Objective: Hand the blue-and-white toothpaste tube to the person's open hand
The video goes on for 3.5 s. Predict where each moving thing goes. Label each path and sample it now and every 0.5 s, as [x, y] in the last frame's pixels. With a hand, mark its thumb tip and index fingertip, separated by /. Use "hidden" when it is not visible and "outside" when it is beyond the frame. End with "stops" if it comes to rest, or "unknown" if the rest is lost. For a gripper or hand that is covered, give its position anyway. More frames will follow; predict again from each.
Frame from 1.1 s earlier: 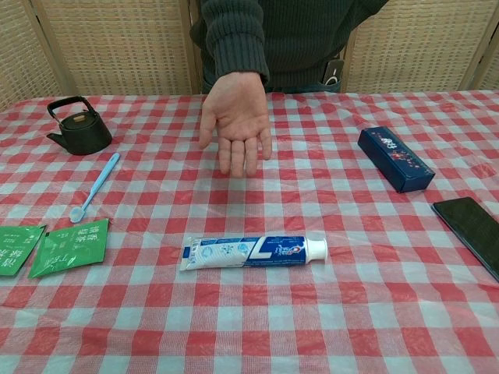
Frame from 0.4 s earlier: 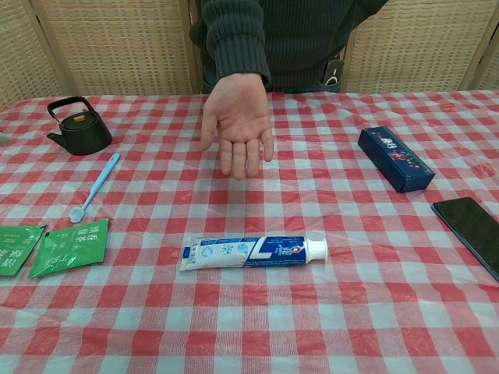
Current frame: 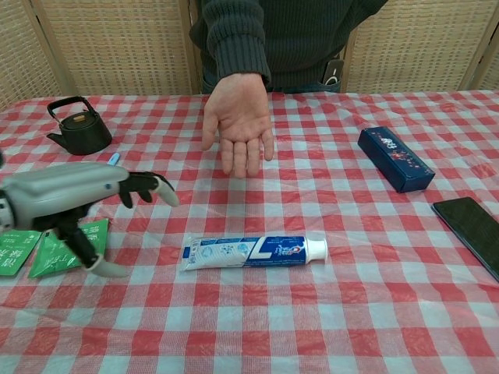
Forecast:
blue-and-white toothpaste tube: [253, 252] [253, 252] [253, 251] [246, 232] [213, 158] [210, 122] [217, 132] [213, 140]
silver five-fingered robot hand: [127, 273]/[176, 204] [214, 270]/[247, 221] [237, 269]/[254, 236] [232, 245]/[243, 220] [198, 174]/[208, 144] [198, 137]/[204, 109] [216, 124]/[228, 59] [122, 84]/[136, 3]
human hand: [206, 149]/[228, 173] [205, 152]/[227, 176] [203, 154]/[224, 178] [201, 154]/[222, 177] [193, 152]/[213, 176] [196, 143]/[209, 164] [202, 133]/[210, 153] [203, 133]/[211, 156]

